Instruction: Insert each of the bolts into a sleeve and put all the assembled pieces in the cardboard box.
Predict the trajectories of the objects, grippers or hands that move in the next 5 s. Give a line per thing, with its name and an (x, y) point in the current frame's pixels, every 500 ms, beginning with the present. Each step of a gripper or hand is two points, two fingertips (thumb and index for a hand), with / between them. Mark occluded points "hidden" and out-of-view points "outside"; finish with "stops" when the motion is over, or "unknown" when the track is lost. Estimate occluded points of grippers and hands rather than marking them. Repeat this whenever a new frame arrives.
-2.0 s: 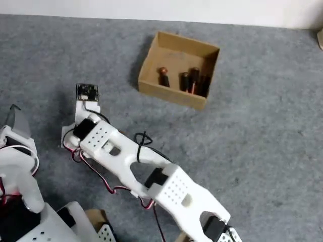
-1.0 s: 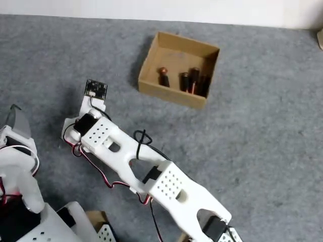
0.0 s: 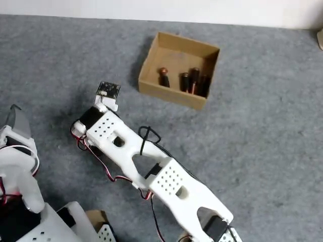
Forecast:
black sleeve: hidden hidden hidden hidden (155, 90) (165, 102) (180, 121) (196, 141) (201, 146) stops
left gripper: (0, 130)/(13, 105) (0, 130)/(13, 105) (1, 131)/(19, 105) (2, 132)/(28, 104) (15, 129)/(44, 104) (30, 127)/(59, 106) (53, 124)/(82, 108) (77, 121)/(105, 110) (82, 120)/(111, 111) stops
right gripper: (96, 144)/(116, 149) (98, 141)/(112, 144) (102, 134)/(113, 135) (108, 130)/(119, 128) (139, 100)/(149, 99) (162, 102)/(173, 100) (176, 122)/(189, 121) (191, 142)/(205, 141) (196, 142)/(214, 143) (197, 141)/(217, 142) (195, 145)/(215, 146)

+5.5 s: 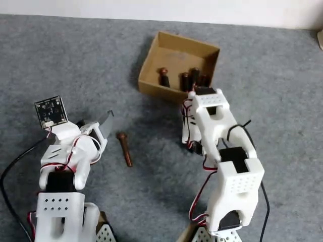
black sleeve: (197, 147) (199, 147) (200, 146) (202, 146) (203, 146) (203, 146) (204, 146) (206, 139) hidden (226, 143) (224, 144)
left gripper: (82, 120)/(111, 111) (82, 120)/(111, 111) (82, 120)/(111, 111) (82, 120)/(111, 111) (82, 120)/(111, 111) (83, 121)/(112, 112) (83, 121)/(112, 112) (83, 121)/(112, 112) (91, 122)/(119, 114) (106, 129)/(135, 125) (113, 138)/(141, 136)
right gripper: (193, 148)/(213, 149) (194, 148)/(214, 149) (194, 147)/(214, 148) (196, 145)/(215, 147) (197, 142)/(216, 145) (196, 142)/(214, 146) (197, 143)/(211, 147) (200, 136)/(212, 139) (206, 123)/(217, 123) (214, 132)/(227, 132) (216, 144)/(229, 143)

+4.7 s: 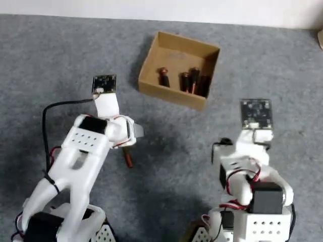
copper bolt: (125, 149) (125, 149) (125, 149) (125, 149) (122, 151) hidden hidden hidden (149, 105) (159, 116) (162, 118)
black sleeve: (226, 143) (222, 145) (218, 147) (213, 149) (213, 149) (210, 145) (198, 142) (182, 141) (166, 140) (166, 138) (168, 137)
left gripper: (114, 134)/(142, 132) (113, 141)/(141, 139) (113, 149)/(140, 145) (112, 157)/(140, 152) (116, 155)/(129, 154) (123, 134)/(130, 135) (131, 117)/(139, 119) (140, 113)/(148, 115) (149, 109)/(156, 110) (158, 119)/(166, 120) (160, 121)/(167, 123)
right gripper: (218, 143)/(232, 142) (214, 145)/(227, 144) (211, 147)/(223, 146) (207, 149)/(219, 148) (207, 149)/(219, 148) (204, 145)/(216, 144) (192, 142)/(203, 140) (176, 141)/(186, 137) (161, 140)/(169, 135) (162, 137)/(171, 132) (163, 136)/(172, 131)

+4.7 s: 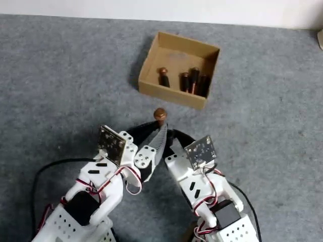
copper bolt: (161, 118) (162, 118) (162, 118) (164, 119) (165, 120) (167, 127) (169, 130) (171, 135) (171, 135) (171, 135) hidden
black sleeve: (169, 136) (167, 138) (164, 141) (165, 141) (165, 140) (168, 137) (169, 138) (171, 139) (171, 139) (171, 139) hidden
left gripper: (159, 122)/(167, 123) (160, 121)/(168, 123) (160, 121)/(168, 123) (161, 123)/(169, 124) (162, 123)/(169, 125) (164, 128)/(173, 130) (163, 127)/(178, 134) (159, 122)/(185, 136) (143, 112)/(170, 118) (124, 103)/(151, 104) (121, 103)/(147, 103)
right gripper: (164, 135)/(174, 130) (162, 137)/(171, 131) (159, 141)/(169, 136) (160, 140)/(170, 135) (160, 139)/(171, 134) (161, 137)/(173, 132) (162, 137)/(175, 132) (164, 136)/(177, 131) (164, 136)/(177, 131) (166, 132)/(179, 127) (178, 112)/(189, 108)

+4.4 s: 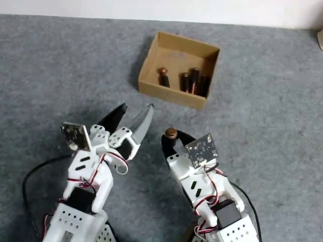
copper bolt: (171, 135) hidden hidden hidden hidden (197, 83) stops
black sleeve: (171, 139) hidden hidden hidden hidden (198, 78) stops
assembled bolt and sleeve: (185, 83) (185, 83) (185, 83) (185, 83) (181, 83) (178, 84) stops
assembled bolt and sleeve: (194, 81) (194, 81) (194, 81) (194, 81) (190, 81) (186, 82) stops
left gripper: (125, 103)/(152, 104) (121, 103)/(148, 103) (117, 102)/(144, 102) (114, 101)/(140, 101) (114, 101)/(140, 101) (114, 101)/(140, 101) (117, 105)/(145, 106) (101, 112)/(133, 114) (86, 144)/(117, 145) (91, 161)/(119, 163) (91, 163)/(114, 166)
right gripper: (164, 136)/(177, 131) (175, 116)/(187, 112) (187, 96)/(198, 93) (198, 76)/(208, 75) (192, 81)/(206, 79) (201, 68)/(219, 67) (218, 24)/(254, 23) (263, 51)/(322, 88) (245, 179)/(302, 179) (224, 165)/(270, 166) (215, 147)/(251, 150)
human hand: outside outside outside (218, 232)/(236, 214) (237, 239)/(232, 222) outside outside outside outside outside outside

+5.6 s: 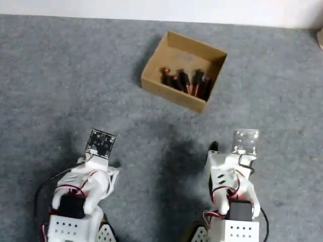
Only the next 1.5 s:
left gripper: (99, 164)/(119, 167) (102, 169)/(120, 172) stops
right gripper: (215, 141)/(237, 147) (212, 163)/(225, 166) (211, 168)/(222, 169) (211, 168)/(222, 169)

